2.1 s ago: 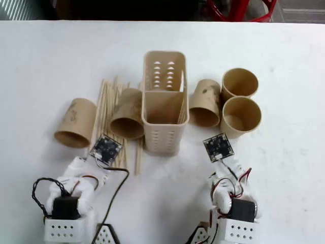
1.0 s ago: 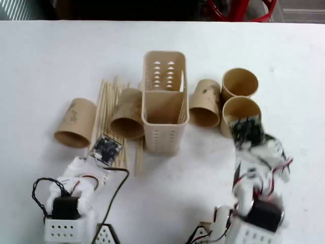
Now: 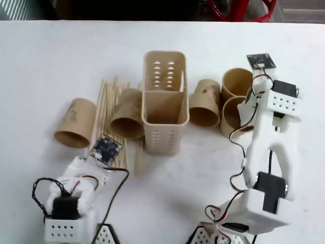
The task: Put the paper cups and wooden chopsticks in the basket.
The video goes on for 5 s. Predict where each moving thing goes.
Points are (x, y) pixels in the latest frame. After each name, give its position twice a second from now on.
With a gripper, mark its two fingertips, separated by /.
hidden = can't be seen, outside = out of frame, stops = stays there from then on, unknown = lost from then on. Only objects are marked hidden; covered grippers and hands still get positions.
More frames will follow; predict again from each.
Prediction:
brown paper cup: (239, 117) (235, 117) (216, 102) (198, 87) (186, 80) (178, 78) (170, 75) (165, 74) stops
right gripper: (244, 111)/(261, 110) (245, 112)/(251, 111) (232, 95)/(237, 94) (218, 78)/(224, 76) (206, 71)/(212, 68) (195, 70)/(202, 67) (185, 69)/(192, 67) (194, 59)/(213, 54) (226, 62)/(245, 59) (258, 75)/(276, 76) (248, 81)/(262, 81)

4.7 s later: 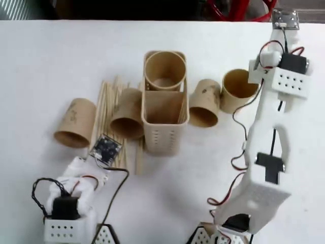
brown paper cup: (239, 91) (234, 90) (238, 89) (224, 85) (188, 79) (165, 73) (167, 65) (168, 64) (167, 70) stops
right gripper: (253, 78)/(271, 78) (245, 83)/(256, 83) (248, 84)/(253, 84) (238, 74)/(245, 72) (208, 64)/(215, 59) (185, 59)/(192, 54) (186, 55)/(192, 52) (185, 58)/(192, 56) (184, 63)/(197, 60) (197, 76)/(218, 65) (213, 109)/(237, 89)

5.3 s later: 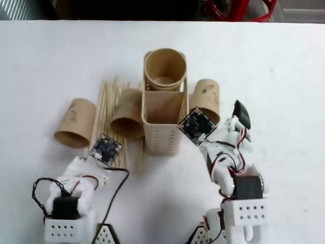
brown paper cup: (205, 103) (205, 103) (205, 103) (205, 103) (205, 103) (205, 101) (204, 97) (204, 95) stops
right gripper: (210, 124)/(237, 101) (209, 121)/(237, 95) (209, 114)/(237, 89) (216, 120)/(250, 92) (213, 118)/(248, 93) (210, 115)/(247, 92) (210, 110)/(248, 90) (209, 109)/(247, 90) (208, 109)/(246, 90) (209, 109)/(244, 91) (211, 109)/(241, 93)

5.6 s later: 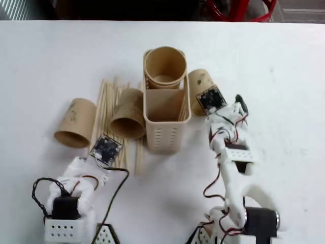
brown paper cup: (204, 93) (204, 93) (221, 105) (221, 96) (184, 71) (168, 64) (166, 65) (167, 67) (168, 68) stops
right gripper: (213, 109)/(238, 96) (213, 105)/(224, 100) (232, 107)/(238, 104) (238, 90)/(244, 87) (205, 60)/(212, 56) (187, 55)/(194, 52) (182, 57)/(193, 54) (178, 60)/(195, 56) (179, 65)/(199, 60) (201, 100)/(217, 97) (216, 136)/(229, 135)

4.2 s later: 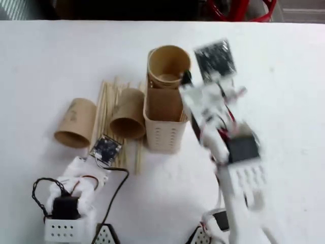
left gripper: (91, 167)/(95, 169) (91, 167)/(95, 169) (91, 167)/(95, 169) (87, 159)/(91, 162) (62, 139)/(76, 148) (42, 129)/(64, 141) (44, 134)/(67, 145) (49, 146)/(69, 158) (43, 136)/(64, 150) (48, 119)/(69, 137) (54, 115)/(73, 133)
right gripper: (186, 72)/(206, 66) (210, 119)/(225, 117) (220, 147)/(232, 146) (234, 161)/(243, 161) (241, 162)/(250, 164) stops

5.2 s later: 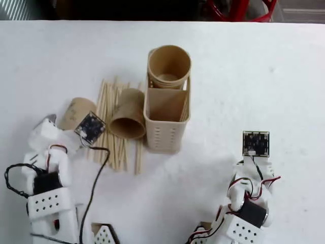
brown paper cup: (77, 123) (80, 121) (105, 95) (131, 69) (153, 52) (165, 73) (172, 65) (175, 64) (178, 64) stops
left gripper: (55, 115)/(73, 133) (66, 130)/(70, 133) (85, 99)/(90, 103) (104, 69)/(110, 72) (124, 48)/(130, 51) (147, 65)/(153, 68) (152, 65)/(157, 69) (138, 40)/(161, 50) (135, 37)/(158, 48) (140, 42)/(164, 56) (145, 47)/(169, 64)

